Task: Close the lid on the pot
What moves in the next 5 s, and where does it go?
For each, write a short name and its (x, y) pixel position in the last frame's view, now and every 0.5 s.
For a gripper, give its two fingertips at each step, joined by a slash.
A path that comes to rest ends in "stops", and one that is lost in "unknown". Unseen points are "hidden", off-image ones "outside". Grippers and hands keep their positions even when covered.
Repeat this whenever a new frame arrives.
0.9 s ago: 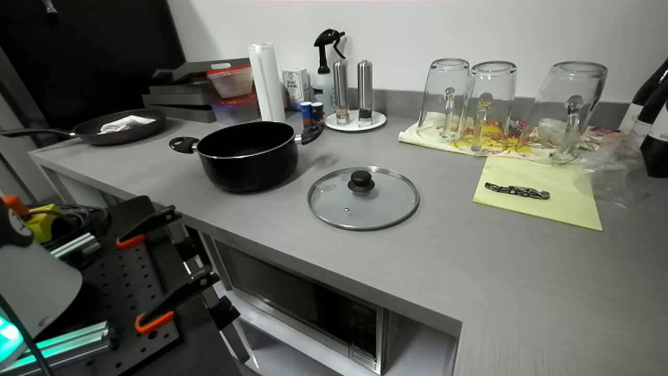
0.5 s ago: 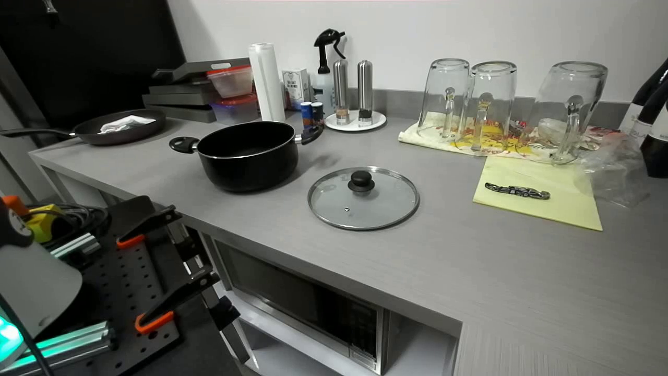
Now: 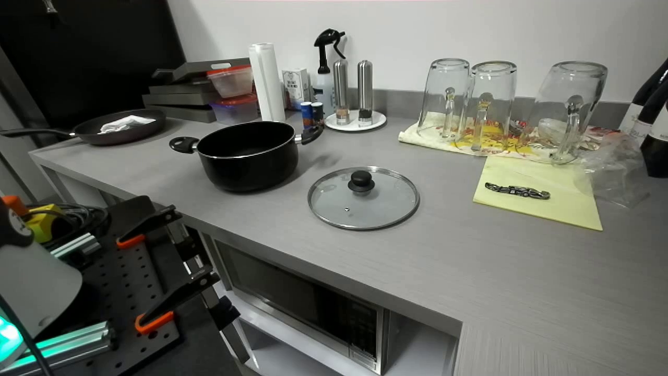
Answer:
glass lid with black knob: (363, 197) (363, 197) (363, 197) (363, 197) (363, 197) (363, 197) (363, 197) (364, 196) (364, 195) (385, 168) (365, 118)
gripper: outside/(126, 3) (205, 40)/(198, 42) (278, 94)/(273, 86) (330, 138)/(323, 124) (361, 163)/(354, 146) (370, 177)/(364, 159) (366, 185)/(363, 166) (364, 185)/(362, 172) (364, 184)/(363, 174) (384, 157)/(381, 148) (364, 100)/(358, 95)

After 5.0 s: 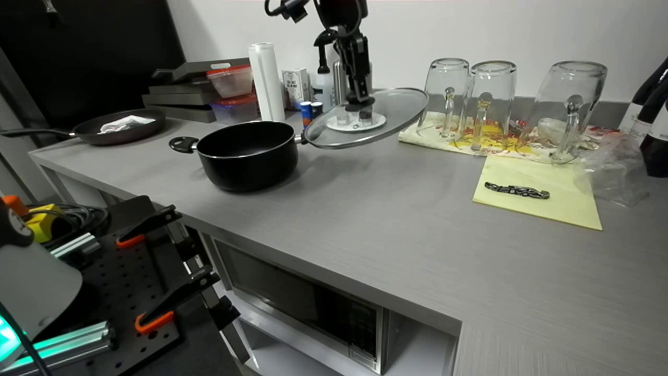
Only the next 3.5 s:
glass lid with black knob: (365, 118) (305, 103) (263, 113) (246, 126) (241, 132) stops
gripper: (364, 100)/(358, 95) (303, 82)/(296, 81) (265, 94)/(257, 93) (249, 107)/(241, 106) (244, 115)/(235, 114) stops

